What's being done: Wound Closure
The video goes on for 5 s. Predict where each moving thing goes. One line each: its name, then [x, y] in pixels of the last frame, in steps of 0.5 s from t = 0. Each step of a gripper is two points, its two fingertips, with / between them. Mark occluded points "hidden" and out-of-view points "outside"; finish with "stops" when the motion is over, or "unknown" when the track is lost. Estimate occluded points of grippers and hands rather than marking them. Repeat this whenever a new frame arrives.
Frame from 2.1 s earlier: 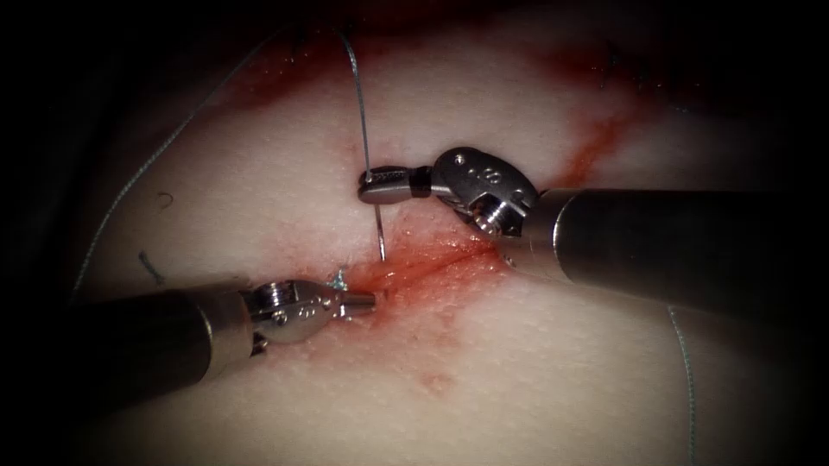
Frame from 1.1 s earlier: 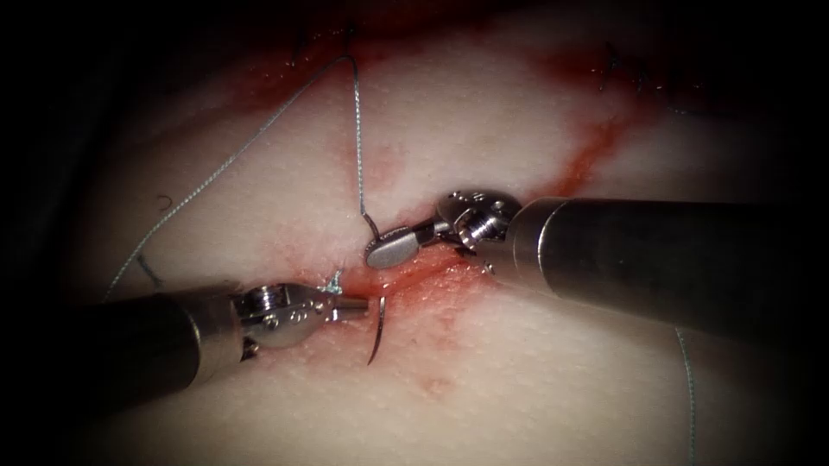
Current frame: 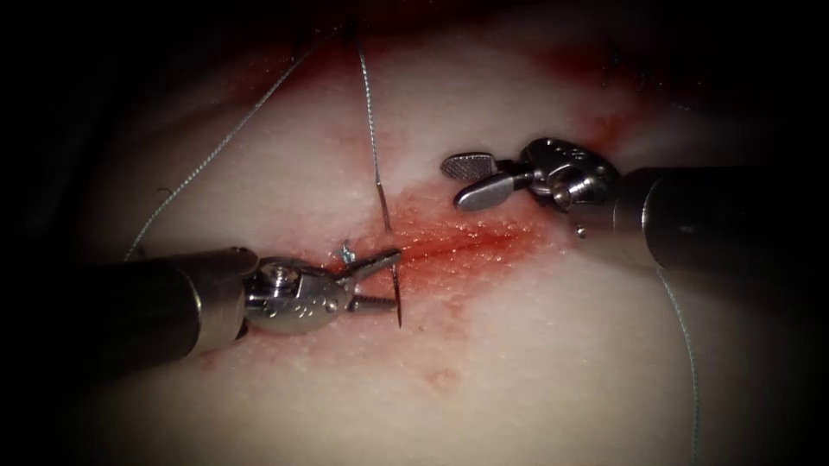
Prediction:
curved suture needle: [392, 255] [387, 263] [386, 257] [388, 253] [390, 257] [392, 256] [382, 240] [388, 271] [396, 290] [391, 246] [372, 126]
blue-green suture thread: [259, 116] [253, 123] [253, 119] [258, 116] [252, 121] [252, 122] [247, 122] [251, 129] [260, 141] [239, 169] [246, 179]
left gripper: [400, 255]/[398, 306] [413, 264]/[406, 314] [397, 252]/[387, 311] [384, 249]/[375, 306] [406, 270]/[396, 318] [416, 271]/[408, 312] [408, 275]/[408, 291] [414, 302]/[415, 320] [419, 316]/[421, 336] [414, 285]/[417, 307] [400, 164]/[404, 189]
right gripper: [440, 167]/[455, 203] [436, 172]/[449, 212] [432, 175]/[445, 215] [430, 178]/[442, 219] [428, 180]/[440, 221] [425, 183]/[437, 224] [427, 182]/[435, 220] [428, 177]/[434, 218] [427, 170]/[439, 227] [434, 169]/[446, 226] [455, 160]/[465, 197]

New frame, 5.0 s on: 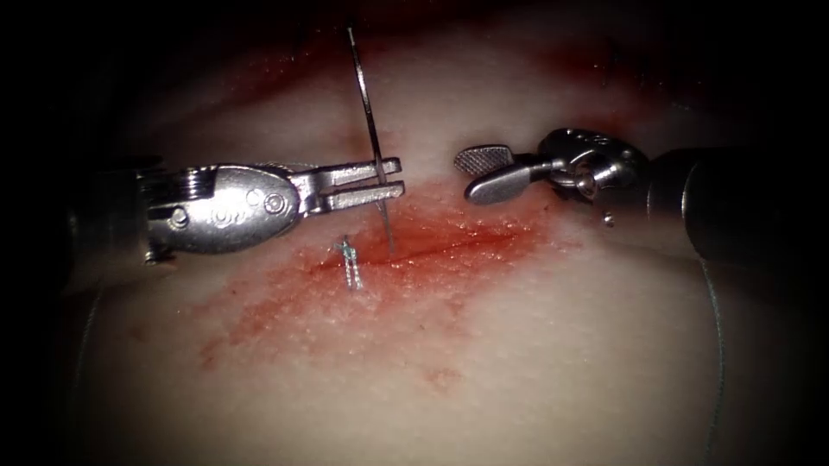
curved suture needle: [372, 126] [390, 189] [424, 215] [422, 214] [424, 220] [426, 228] [424, 230] [421, 234] [415, 241] stops
blue-green suture thread: [246, 179] [263, 179] [276, 181] [272, 182] [269, 183] [268, 184] [267, 184] [269, 183] [277, 181] [283, 180] [280, 189]
left gripper: [400, 164]/[404, 189] [418, 236]/[421, 259] [453, 260]/[456, 278] [454, 262]/[457, 282] [457, 269]/[460, 289] [462, 276]/[464, 295] [435, 282]/[437, 298] [406, 285]/[407, 297] [400, 272]/[401, 282] [389, 260]/[388, 268] [380, 259]/[377, 267]
right gripper: [455, 160]/[465, 197] [466, 166]/[475, 186] [430, 176]/[439, 194] [408, 191]/[416, 208] [401, 197]/[405, 212] [395, 201]/[396, 211] [391, 188]/[391, 201] [386, 174]/[387, 190] [382, 172]/[383, 191] stops

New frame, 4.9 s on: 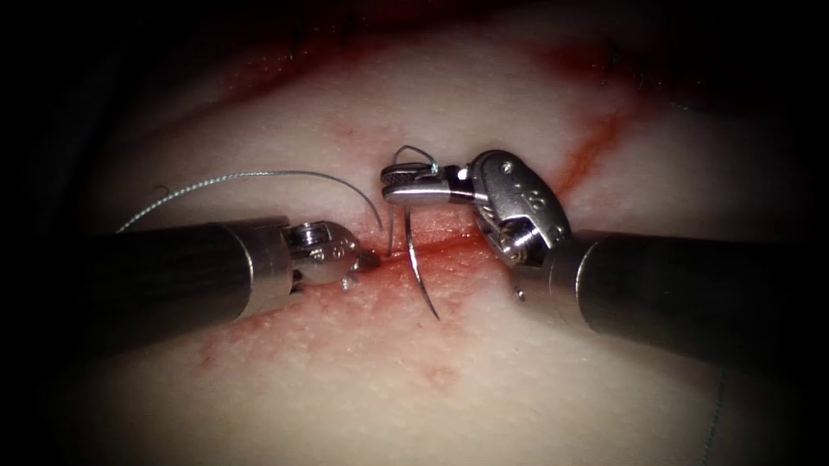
curved suture needle: [413, 245] [402, 230] [394, 218] [388, 217] [382, 224] [378, 228] [393, 221] [387, 228] [387, 228] [390, 224] [391, 222]
blue-green suture thread: [280, 188] [281, 192] [285, 192] [292, 197] [296, 207] [292, 208] [297, 205] [295, 207] [289, 205] [282, 198] [273, 197]
left gripper: [381, 258]/[378, 265] [377, 266]/[374, 273] [383, 266]/[379, 273] [385, 263]/[380, 271] [379, 263]/[374, 272] [374, 267]/[370, 276] [378, 265]/[373, 275] [375, 264]/[367, 279] [374, 273]/[367, 296] [373, 288]/[372, 321] [379, 301]/[381, 337]
right gripper: [382, 175]/[383, 194] [372, 165]/[371, 185] [366, 153]/[364, 172] [362, 158]/[359, 176] [355, 175]/[352, 193] [349, 185]/[346, 205] [364, 174]/[360, 194] [357, 191]/[356, 211] [356, 196]/[356, 216] [359, 194]/[359, 213] [360, 188]/[359, 207]

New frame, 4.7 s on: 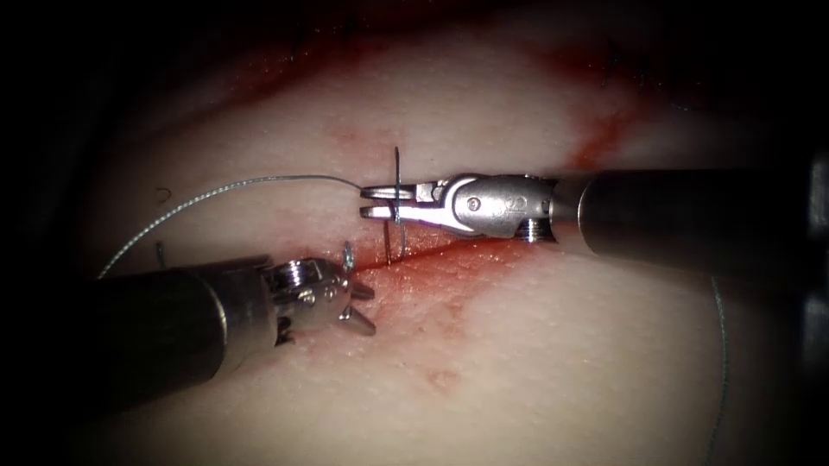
curved suture needle: [391, 223] [390, 221] [389, 220] [389, 219] [389, 221] [389, 222] [391, 242] [396, 286] [401, 297] [393, 261] [391, 258]
blue-green suture thread: [278, 195] [270, 197] [262, 199] [255, 200] [255, 199] [254, 197] [253, 207] [272, 243] [302, 276] [307, 261] [304, 256]
left gripper: [373, 294]/[374, 331] [384, 306]/[385, 342] [394, 319]/[396, 352] [402, 329]/[403, 360] [398, 331]/[399, 361] [394, 333]/[395, 362] [384, 336]/[385, 365] [372, 338]/[374, 367] [370, 331]/[371, 361] [390, 299]/[390, 334] [405, 283]/[407, 316]
right gripper: [360, 193]/[360, 212] [359, 185]/[359, 204] [358, 176]/[357, 196] [358, 170]/[356, 189] [358, 173]/[357, 191] [359, 175]/[357, 192] [360, 194]/[358, 210] [364, 241]/[363, 256] [369, 259]/[370, 287] [410, 207]/[414, 248] [439, 186]/[445, 228]

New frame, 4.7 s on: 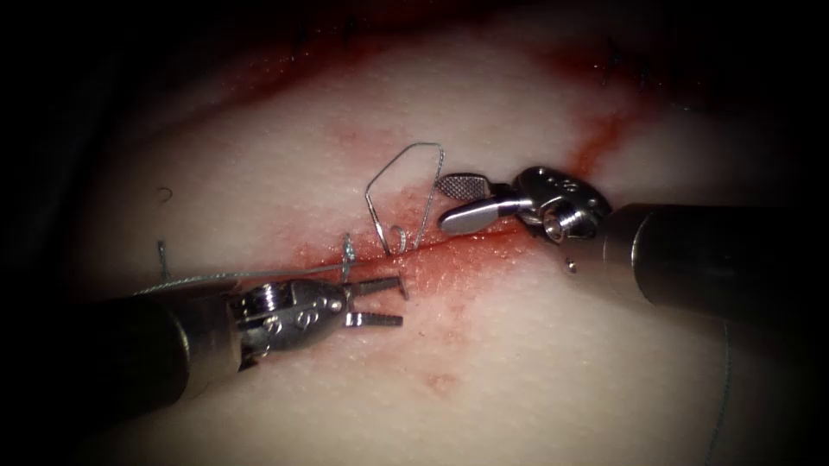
curved suture needle: [387, 251] [393, 263] [398, 275] [407, 314] [392, 366] [354, 387] [324, 368] [294, 377] [237, 389] [123, 313] [128, 308]
blue-green suture thread: [308, 255] [302, 257] [295, 258] [280, 239] [256, 228] [246, 228] [253, 229] [284, 278] [311, 326] [283, 262] [285, 258]
left gripper: [402, 282]/[403, 321] [408, 284]/[410, 313] [413, 285]/[418, 306] [416, 328]/[417, 346] [390, 389]/[386, 410] [350, 415]/[344, 439] [326, 397]/[324, 425] outside outside [125, 357]/[138, 381] [136, 351]/[148, 374]
right gripper: [435, 185]/[440, 227] [442, 187]/[447, 229] [449, 189]/[454, 231] [454, 223]/[467, 282] [435, 266]/[455, 338] [407, 271]/[420, 330] [393, 278]/[397, 306] outside outside [402, 296]/[416, 363] [390, 289]/[391, 302]

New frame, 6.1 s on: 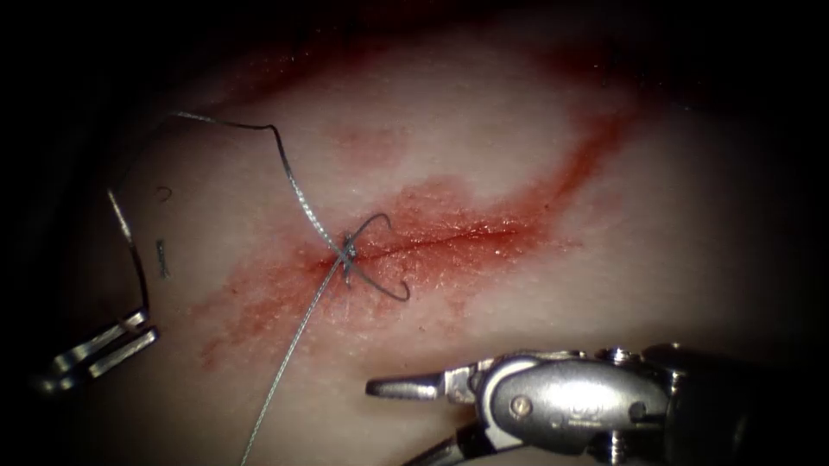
curved suture needle: [136, 269] [125, 265] [114, 262] [119, 263] [119, 264] hidden hidden hidden hidden hidden [110, 252]
blue-green suture thread: [298, 243] [301, 243] [304, 243] [303, 295] [335, 276] [362, 229] [364, 221] [370, 224] [382, 224] [392, 219] [402, 214]
left gripper: [146, 316]/[157, 335] [136, 307]/[147, 326] [126, 299]/[136, 317] [131, 300]/[142, 317] [130, 301]/[142, 318] [60, 273]/[70, 288] [23, 252]/[34, 266] [39, 254]/[51, 269] [63, 264]/[75, 278] [92, 274]/[104, 289] [121, 284]/[133, 299]
right gripper: [367, 387]/[391, 464] [383, 358]/[398, 410] [399, 330]/[404, 355] outside [425, 330]/[452, 416] [450, 300]/[473, 382] [427, 271]/[444, 345] [405, 280]/[412, 317] outside outside outside

